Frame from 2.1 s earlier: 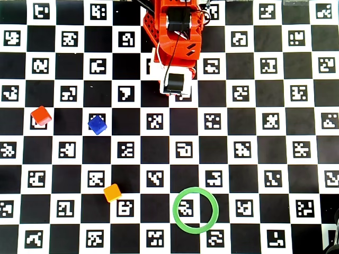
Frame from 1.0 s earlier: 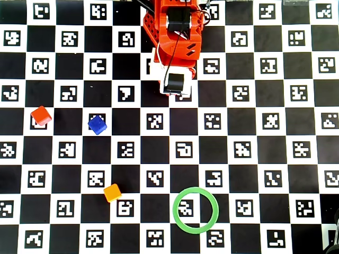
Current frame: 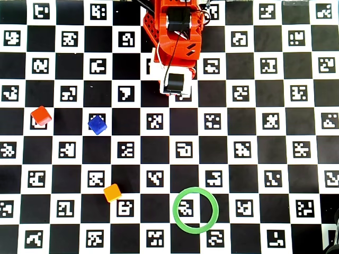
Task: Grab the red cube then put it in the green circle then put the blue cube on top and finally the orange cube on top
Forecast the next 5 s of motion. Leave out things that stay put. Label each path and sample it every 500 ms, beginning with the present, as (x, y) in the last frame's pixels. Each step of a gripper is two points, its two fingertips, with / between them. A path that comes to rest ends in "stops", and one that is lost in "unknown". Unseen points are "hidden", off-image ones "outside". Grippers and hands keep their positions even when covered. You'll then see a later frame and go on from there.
red robot gripper: (173, 94)/(174, 89) (173, 94)/(174, 89) (173, 94)/(174, 89) (176, 96)/(177, 92) (177, 99)/(180, 95) (136, 113)/(142, 102) (71, 120)/(86, 101) (27, 118)/(50, 99) (23, 121)/(46, 102) (24, 122)/(47, 105) (28, 124)/(48, 107)

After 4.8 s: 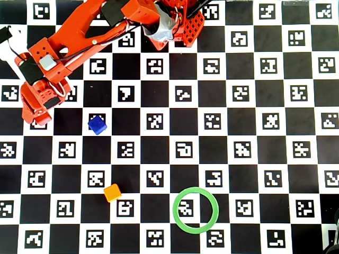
red cube: (41, 115) (42, 116) (42, 116) (40, 118) (42, 117) (46, 113) (60, 112) hidden hidden hidden hidden
red robot gripper: (28, 122)/(48, 106) (29, 126)/(48, 109) (23, 129)/(46, 111) (28, 125)/(45, 112) (33, 123)/(48, 111) (37, 119)/(52, 107) (50, 120)/(65, 107) (95, 138)/(107, 122) (158, 163)/(163, 146) (207, 186)/(208, 168) (204, 202)/(203, 183)

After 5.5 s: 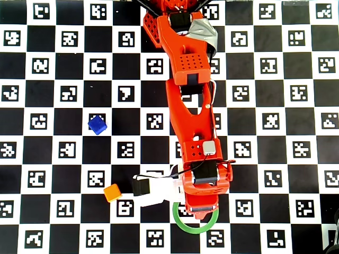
red robot gripper: (200, 218)/(199, 198) (200, 222)/(198, 201) (199, 222)/(197, 201) (198, 233)/(197, 201) (200, 231)/(200, 197) (171, 207)/(177, 173) (131, 183)/(144, 148) (82, 155)/(103, 124) (72, 139)/(96, 114) (73, 136)/(97, 112) (81, 139)/(103, 117)

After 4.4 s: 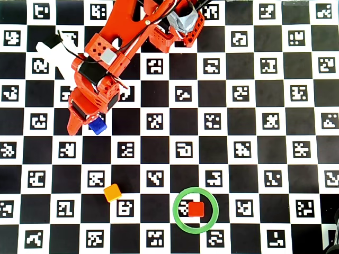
blue cube: (97, 125) (97, 125) (97, 125) (98, 125) (98, 125) (102, 126) (107, 127) hidden hidden hidden hidden
red robot gripper: (71, 135)/(96, 111) (81, 138)/(103, 116) (83, 142)/(103, 118) (86, 138)/(104, 118) (89, 135)/(104, 119) (94, 135)/(107, 120) (100, 138)/(113, 121) (131, 149)/(140, 132) (168, 163)/(173, 146) (194, 180)/(195, 162) (212, 198)/(210, 179)

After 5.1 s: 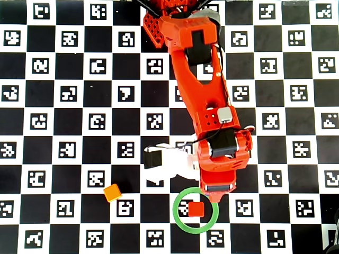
red robot gripper: (215, 202)/(213, 182) (209, 208)/(208, 188) (203, 214)/(202, 194) (198, 219)/(198, 199) (198, 222)/(198, 201) (198, 222)/(198, 201) (197, 227)/(198, 201) (196, 236)/(198, 200) (190, 228)/(193, 191) (183, 220)/(189, 182) (156, 211)/(168, 174)

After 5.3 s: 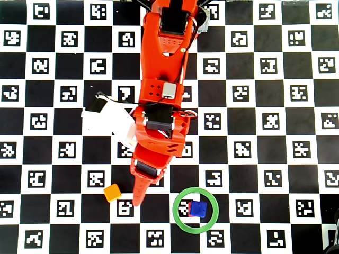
orange cube: (112, 193) (112, 193) (112, 193) hidden hidden (112, 193) (113, 193) (113, 193) hidden (135, 189) (160, 187)
red robot gripper: (136, 206)/(153, 169) (108, 198)/(129, 166) (101, 210)/(123, 181) (94, 212)/(119, 185) (90, 210)/(118, 186) (88, 209)/(118, 187) (95, 205)/(119, 187) (105, 200)/(121, 186) (110, 200)/(124, 184) (129, 200)/(140, 182) (155, 198)/(164, 179)

